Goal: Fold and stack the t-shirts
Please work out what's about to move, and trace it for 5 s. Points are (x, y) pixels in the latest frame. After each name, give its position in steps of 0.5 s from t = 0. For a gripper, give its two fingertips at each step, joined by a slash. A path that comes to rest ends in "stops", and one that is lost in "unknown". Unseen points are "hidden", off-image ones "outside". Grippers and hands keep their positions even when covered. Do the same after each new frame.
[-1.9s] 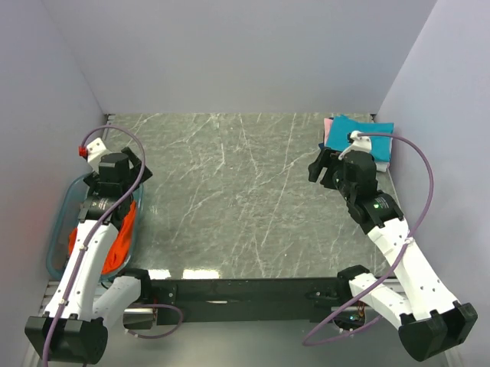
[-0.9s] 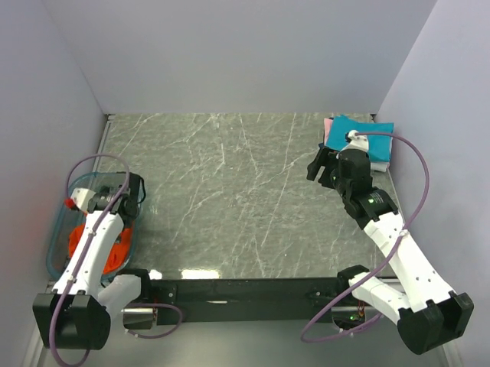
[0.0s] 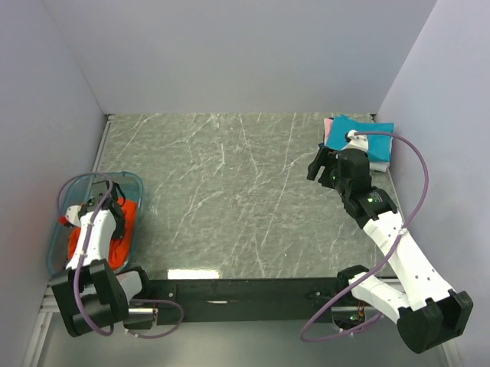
orange t-shirt: (103, 236) (109, 225) (159, 187) (210, 150) (247, 188) (247, 190) stops
robot's left gripper: (116, 234)/(116, 234) (106, 198)/(106, 198) (107, 128)/(107, 128) (177, 86)/(177, 86) (175, 199)/(189, 188) (192, 219)/(206, 212) (216, 201)/(230, 196) (225, 195)/(239, 192) (228, 199)/(234, 198) (229, 198)/(229, 198) (219, 186)/(219, 186)
robot's right gripper: (310, 166)/(331, 171) (309, 167)/(330, 172) (308, 166)/(329, 172) (311, 165)/(332, 170) (308, 174)/(329, 179) (299, 195)/(318, 199) (300, 203)/(316, 208) (300, 203)/(315, 208) (300, 204)/(314, 209) (299, 204)/(313, 208) (303, 201)/(303, 201)

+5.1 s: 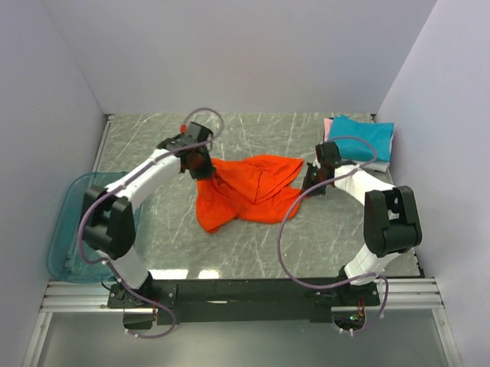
orange t-shirt: (247, 191) (239, 148) (234, 141) (237, 152) (246, 148) (243, 182) (243, 182) (243, 182) (242, 182) (237, 183) (236, 183)
robot's left gripper: (212, 177)/(212, 177) (156, 121)/(156, 121) (123, 101)/(123, 101) (151, 75)/(151, 75) (168, 49)/(169, 48) (166, 115)/(179, 103) (221, 180)/(237, 174) (223, 201)/(240, 194) (220, 193)/(237, 187) (210, 174)/(229, 170) (202, 167)/(220, 167)
robot's right gripper: (302, 193)/(302, 193) (313, 119)/(313, 119) (354, 94)/(354, 94) (346, 126)/(346, 126) (341, 134)/(341, 134) (265, 194)/(275, 193) (292, 188)/(303, 190) (286, 191)/(297, 194) (285, 198)/(286, 198) (259, 217)/(261, 217) (263, 200)/(272, 201)

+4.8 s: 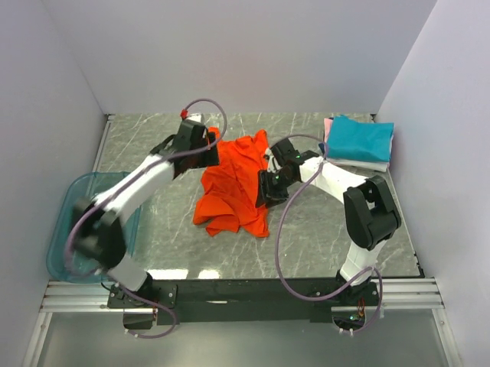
orange t-shirt: (236, 183) (236, 183) (236, 183) (236, 183) (236, 183) (236, 183) (235, 183) (230, 182) (227, 180) (234, 164) (239, 174)
robot's left gripper: (197, 162)/(217, 160) (221, 204)/(234, 208) (234, 216)/(244, 220) (233, 226)/(241, 228) (233, 229)/(239, 232) (238, 227)/(238, 227) (211, 188)/(211, 188) (172, 177)/(172, 177) (167, 175)/(167, 175) (159, 138)/(159, 138) (162, 159)/(162, 159)
robot's right gripper: (257, 206)/(266, 206) (284, 198)/(293, 201) (284, 199)/(291, 202) (284, 199)/(290, 201) (284, 199)/(289, 201) (285, 201)/(290, 203) (280, 205)/(286, 208) (261, 204)/(268, 206) (257, 205)/(257, 205) (288, 145)/(288, 145) (294, 195)/(301, 197)

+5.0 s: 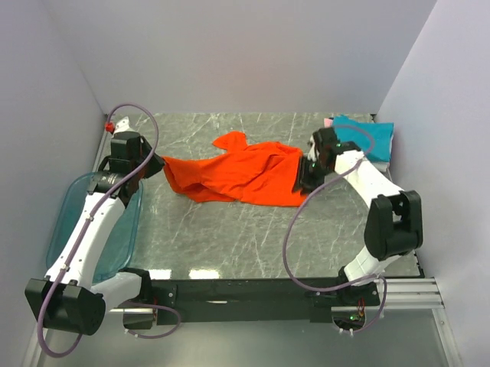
robot's right gripper: (293, 191)/(300, 193) (298, 203)/(304, 205) (298, 202)/(305, 204) (302, 195)/(302, 195) (306, 178)/(311, 180) (308, 214)/(314, 215) (301, 213)/(309, 216) (300, 198)/(306, 200) (296, 168)/(302, 170) (302, 179)/(308, 181) (301, 200)/(306, 202)

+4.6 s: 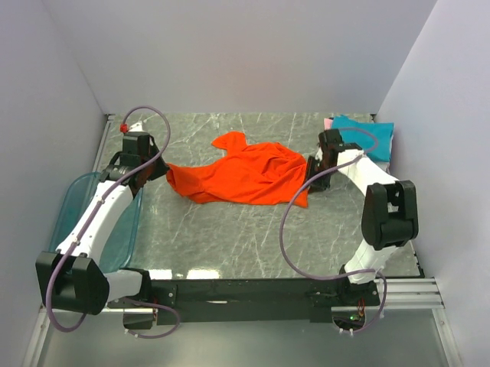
orange t-shirt: (241, 174) (242, 174) (243, 174) (234, 168) (227, 154) (229, 135) (233, 155) (230, 127) (213, 127) (225, 195) (242, 211)
robot's left gripper: (167, 166)/(167, 166) (167, 167)/(167, 167) (167, 167)/(167, 167) (166, 165)/(166, 165) (142, 112)/(142, 112) (65, 72)/(65, 72) (143, 54)/(143, 54) (138, 48)/(138, 48) (35, 54)/(35, 54) (132, 47)/(132, 47) (191, 134)/(206, 124)
robot's right gripper: (302, 190)/(308, 192) (301, 202)/(306, 204) (300, 206)/(307, 208) (303, 203)/(303, 203) (320, 132)/(320, 132) (369, 102)/(369, 102) (341, 101)/(341, 101) (344, 94)/(344, 94) (398, 91)/(398, 91) (357, 113)/(357, 113) (317, 154)/(334, 159)

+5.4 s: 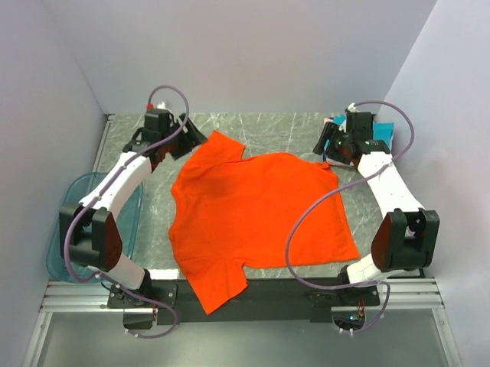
orange t-shirt: (254, 216) (254, 216) (254, 216) (253, 212) (251, 201) (247, 187) (246, 182) stops
robot's left gripper: (192, 149)/(207, 139) (202, 182)/(216, 173) (198, 196)/(213, 189) (198, 191)/(213, 185) (200, 175)/(215, 170) (199, 158)/(213, 153) (200, 151)/(215, 146) (191, 137)/(207, 132) (190, 182)/(206, 178) (188, 192)/(205, 188) (188, 196)/(204, 191)
robot's right gripper: (315, 151)/(331, 157) (301, 183)/(316, 190) (293, 196)/(308, 202) (292, 198)/(306, 204) (288, 186)/(302, 192) (286, 172)/(300, 177) (286, 169)/(300, 174) (294, 170)/(308, 175) (308, 208)/(324, 214) (327, 223)/(340, 231) (333, 225)/(343, 232)

